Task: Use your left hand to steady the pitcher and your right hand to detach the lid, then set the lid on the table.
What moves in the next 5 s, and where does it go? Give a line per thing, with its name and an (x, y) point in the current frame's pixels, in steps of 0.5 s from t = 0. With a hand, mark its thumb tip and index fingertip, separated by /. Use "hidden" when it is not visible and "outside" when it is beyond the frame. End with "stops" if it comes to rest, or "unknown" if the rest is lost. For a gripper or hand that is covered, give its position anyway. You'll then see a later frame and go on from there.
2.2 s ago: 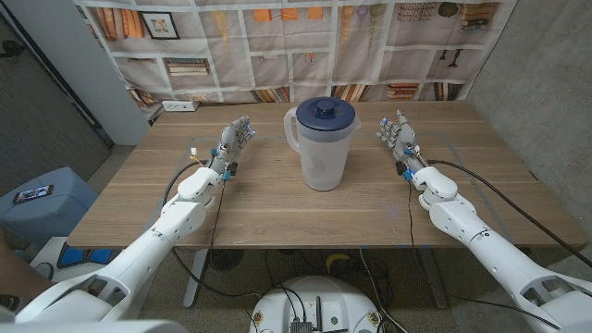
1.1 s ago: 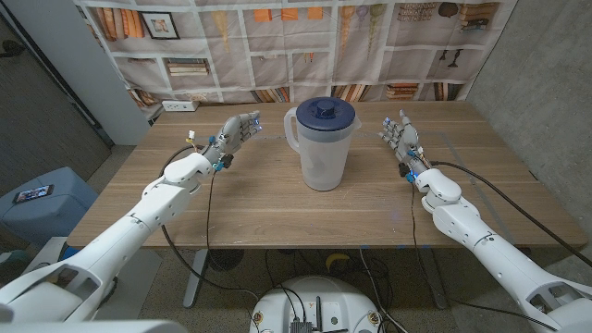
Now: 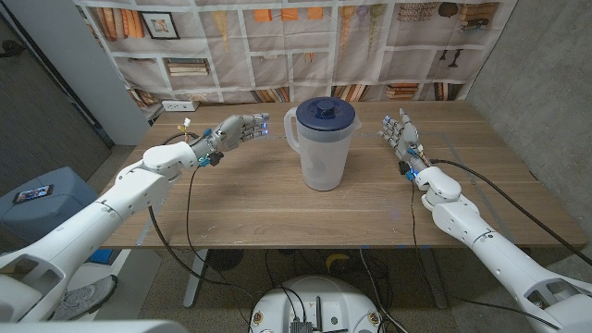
left robot hand: (267, 115)/(266, 122) (270, 116)/(268, 121) (274, 117)/(270, 120) (280, 117)/(276, 118) (285, 117)/(281, 118) (287, 116)/(283, 116) (289, 116)/(284, 115) stops
right robot hand: (401, 109)/(387, 117) (401, 109)/(386, 117) (401, 109)/(386, 118) (401, 110)/(387, 119) (403, 111)/(389, 120) (406, 112)/(392, 120) (408, 113)/(393, 121) (410, 113)/(395, 122) stops

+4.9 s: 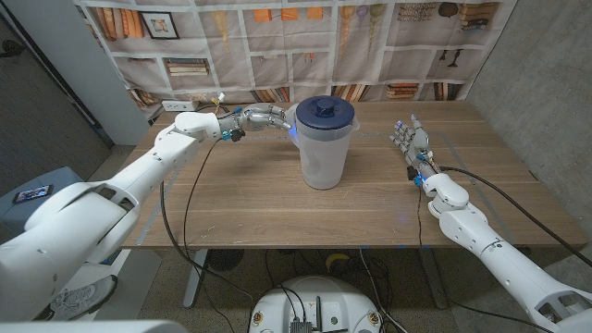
translucent plastic pitcher: (323, 145) (324, 142) (327, 136) (328, 134) (330, 134) (331, 134) stops
dark blue lid: (325, 115) (327, 112) (330, 105) (332, 104) (334, 104) (337, 104) (339, 104) (341, 104) (343, 105) stops
left robot hand: (290, 118)/(286, 113) (290, 117)/(288, 110) (293, 115)/(290, 108) (294, 113)/(291, 105) (296, 113)/(293, 105) (297, 112)/(295, 105) (299, 112)/(297, 104) (300, 111)/(298, 104) stops
right robot hand: (413, 115)/(399, 122) (415, 115)/(401, 122) (418, 113)/(404, 121) (424, 101)/(409, 108) (416, 93)/(407, 95) (408, 85)/(406, 81) (399, 79)/(401, 68) (383, 82)/(386, 59) (368, 84)/(368, 55) (356, 87)/(352, 57) (351, 89)/(344, 61)

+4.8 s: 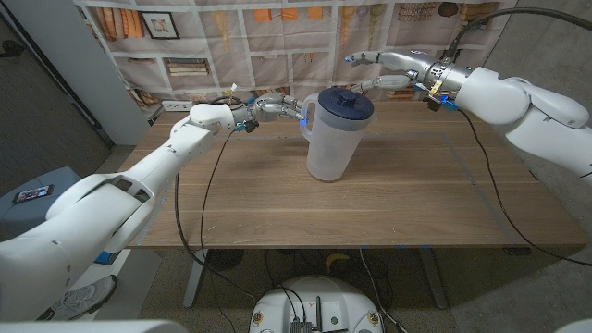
right robot hand: (352, 88)/(346, 59) (349, 91)/(340, 64) (347, 95)/(339, 70) (347, 99)/(338, 77) (351, 104)/(340, 86) (352, 105)/(342, 90) stops

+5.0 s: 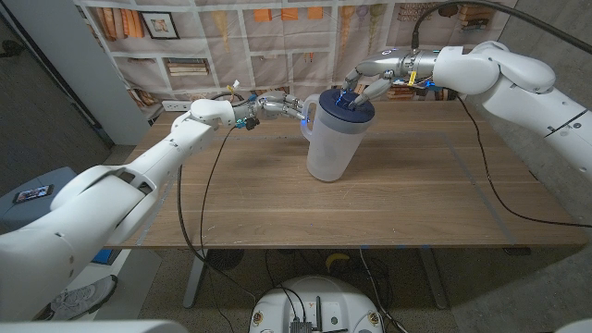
dark blue lid: (346, 108) (346, 107) (346, 107) (346, 107) (347, 105) (347, 103) (349, 102) (350, 100) (351, 97) (353, 93) (357, 84)
right robot hand: (351, 106)/(341, 93) (351, 105)/(343, 93) (351, 105)/(343, 93) (351, 104)/(343, 92) (351, 102)/(344, 90) (351, 100)/(344, 88) (352, 98)/(346, 86) (354, 95)/(348, 83) (355, 91)/(350, 80) (357, 86)/(353, 75) (361, 78)/(357, 66)

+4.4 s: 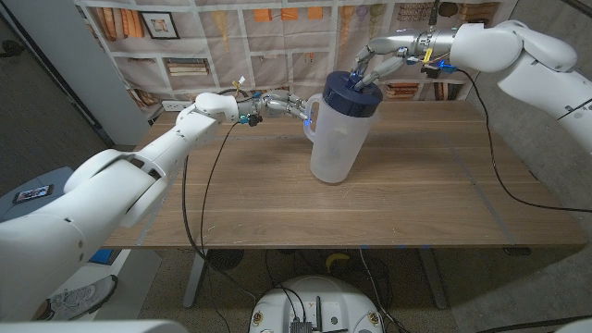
dark blue lid: (352, 94) (356, 86) (360, 78) (366, 70) (377, 64) (383, 62) (389, 64) (392, 65) (396, 69) (401, 77) (401, 88)
left robot hand: (306, 112)/(306, 104) (306, 113)/(306, 104) (306, 113)/(305, 105) (305, 114)/(304, 106) (301, 115)/(301, 108) (299, 117)/(299, 111) (297, 118)/(296, 113) (296, 118)/(295, 113) (296, 115)/(294, 114) (294, 109)/(291, 115) (288, 105)/(283, 114)
right robot hand: (356, 88)/(352, 77) (360, 79)/(356, 68) (365, 71)/(361, 59) (370, 63)/(368, 51) (380, 58)/(379, 46) (385, 56)/(387, 43) (391, 58)/(393, 45) (393, 60)/(396, 46) (396, 64)/(400, 50) (401, 72)/(404, 58) (401, 84)/(403, 70)

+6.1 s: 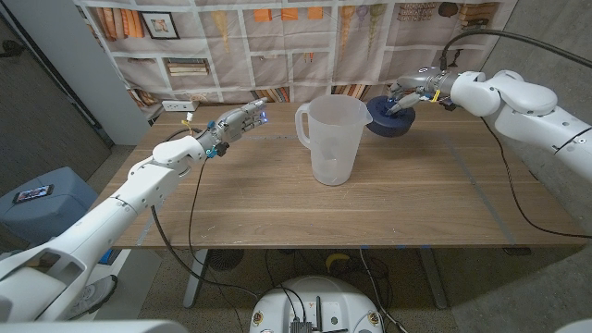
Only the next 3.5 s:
dark blue lid: (389, 117) (384, 127) (381, 134) (380, 141) (378, 145) (374, 149) stops
left robot hand: (265, 102)/(265, 113) (259, 101)/(260, 115) (257, 104)/(258, 118) (257, 108)/(259, 122) (258, 110)/(259, 124) stops
right robot hand: (389, 112)/(389, 99) (385, 122)/(384, 109) (382, 129)/(381, 116) (380, 136)/(380, 123) (379, 140)/(377, 127) (379, 142)/(373, 128) (377, 143)/(371, 125) (375, 143)/(369, 121)

